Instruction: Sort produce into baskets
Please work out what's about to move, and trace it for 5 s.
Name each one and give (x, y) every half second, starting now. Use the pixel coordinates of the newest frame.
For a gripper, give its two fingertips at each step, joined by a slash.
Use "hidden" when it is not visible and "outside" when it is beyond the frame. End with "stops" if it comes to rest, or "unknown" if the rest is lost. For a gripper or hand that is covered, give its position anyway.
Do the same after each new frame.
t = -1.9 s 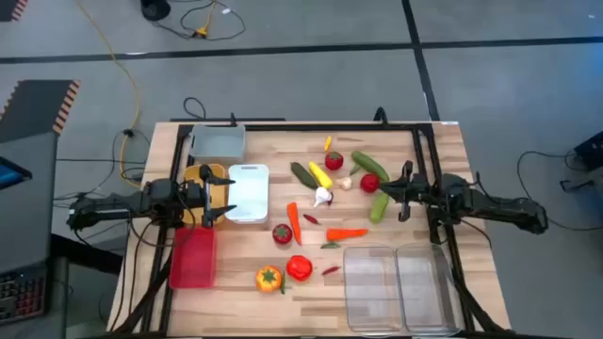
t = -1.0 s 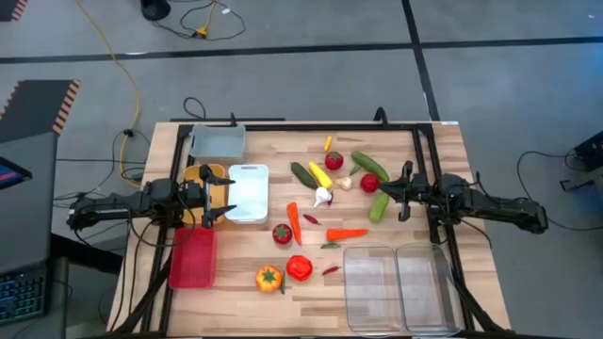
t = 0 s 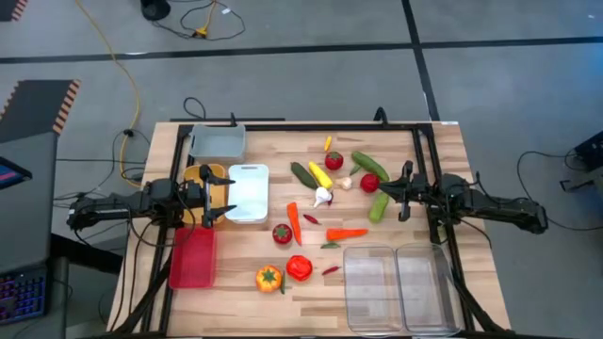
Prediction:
long green cucumber: (370, 166) (370, 166) (370, 166) (370, 166) (370, 166) (370, 166) (370, 166) (372, 166) (374, 168) (375, 167) (379, 179)
robot's right gripper: (376, 187)/(376, 184) (377, 187)/(378, 180) (380, 185)/(381, 170) (380, 172)/(384, 158) (371, 147)/(384, 136) (363, 151)/(375, 144) (358, 164)/(369, 156) (358, 169)/(369, 160) (362, 168)/(369, 163) stops

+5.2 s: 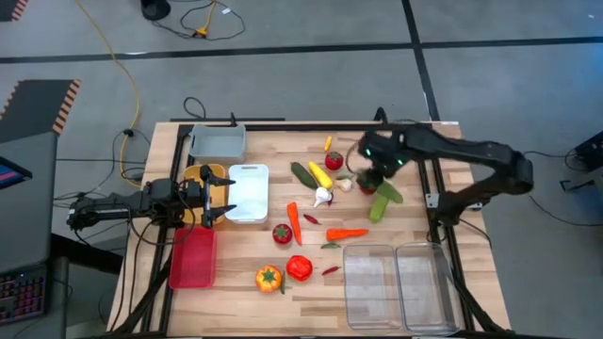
long green cucumber: (382, 186) (399, 249) (431, 295) (433, 299) (429, 291) stops
robot's right gripper: (369, 184)/(376, 178) (387, 245)/(395, 238) (418, 285)/(428, 279) (415, 294)/(429, 286) (402, 284)/(414, 273) (381, 235)/(393, 226) (373, 216)/(387, 209) (375, 209)/(389, 203) (373, 202)/(388, 201) (378, 201)/(393, 202) (377, 203)/(392, 206)

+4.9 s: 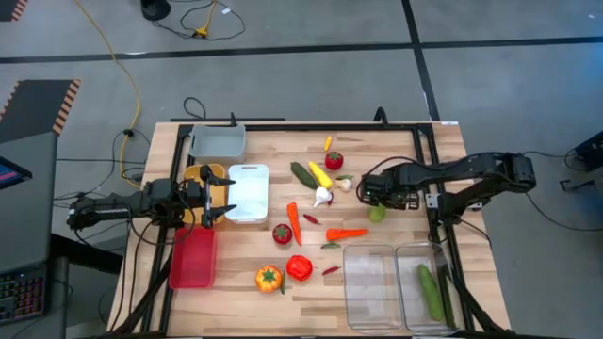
light green cucumber: (379, 207) (382, 206) (382, 205) (383, 203) (388, 223) (396, 256) (417, 286) (426, 296) (421, 302) stops
robot's right gripper: (377, 203)/(392, 205) (376, 206)/(391, 208) (379, 207)/(388, 208) (379, 204)/(387, 205) (376, 215)/(383, 215) (387, 255)/(392, 255) (414, 286)/(422, 286) (422, 296)/(432, 295) (415, 296)/(428, 294) (404, 292)/(413, 290) (383, 277)/(387, 272)

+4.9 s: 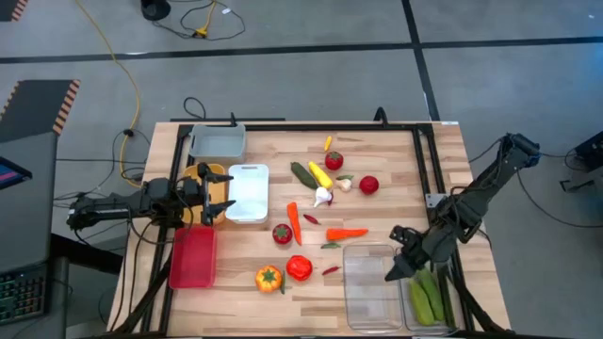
robot's left gripper: (234, 179)/(236, 201) (238, 174)/(240, 196) (262, 180)/(263, 202) (283, 202)/(276, 224) (288, 216)/(280, 238) (289, 223)/(279, 245) (288, 225)/(280, 248) (288, 212)/(284, 236) (286, 212)/(283, 236) (291, 215)/(285, 239) (286, 223)/(280, 244)
robot's right gripper: (385, 280)/(390, 275) (369, 239)/(370, 232) (356, 211)/(359, 202) (346, 203)/(351, 193) (340, 205)/(347, 196) stops

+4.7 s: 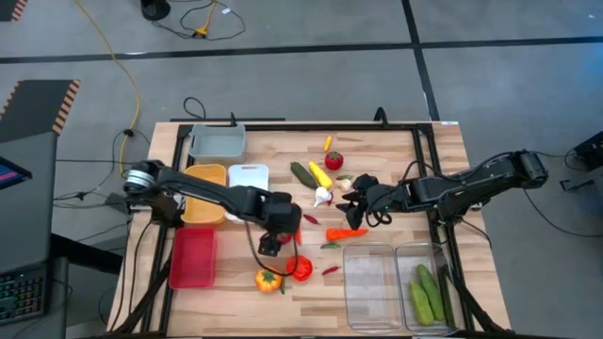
dark red tomato: (282, 234) (282, 234) (282, 234) (256, 232) (228, 234) (204, 241) (203, 241) stops
robot's left gripper: (288, 219)/(283, 242) (285, 223)/(279, 244) (285, 225)/(280, 241) (266, 219)/(263, 237) (221, 223)/(225, 240) (199, 233)/(204, 249) (196, 232)/(203, 249) (196, 231)/(203, 250) (190, 237)/(197, 258) (198, 242)/(205, 263) (236, 256)/(237, 275)

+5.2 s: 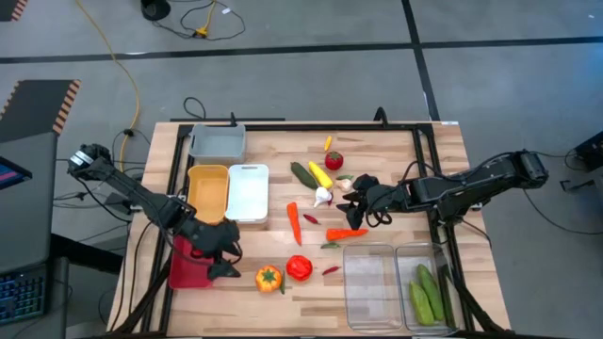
yellow-orange bell pepper: (269, 279) (269, 279) (269, 279) (269, 279) (269, 279) (269, 279) (269, 279) hidden hidden (196, 266) (195, 267)
robot's left gripper: (241, 255)/(241, 275) (247, 254)/(248, 273) (263, 267)/(261, 287) (265, 263)/(267, 287) (268, 265)/(271, 289) (268, 266)/(272, 290) (268, 268)/(271, 287) (260, 267)/(261, 287) (224, 255)/(227, 277) (195, 253)/(203, 272) (191, 259)/(200, 277)

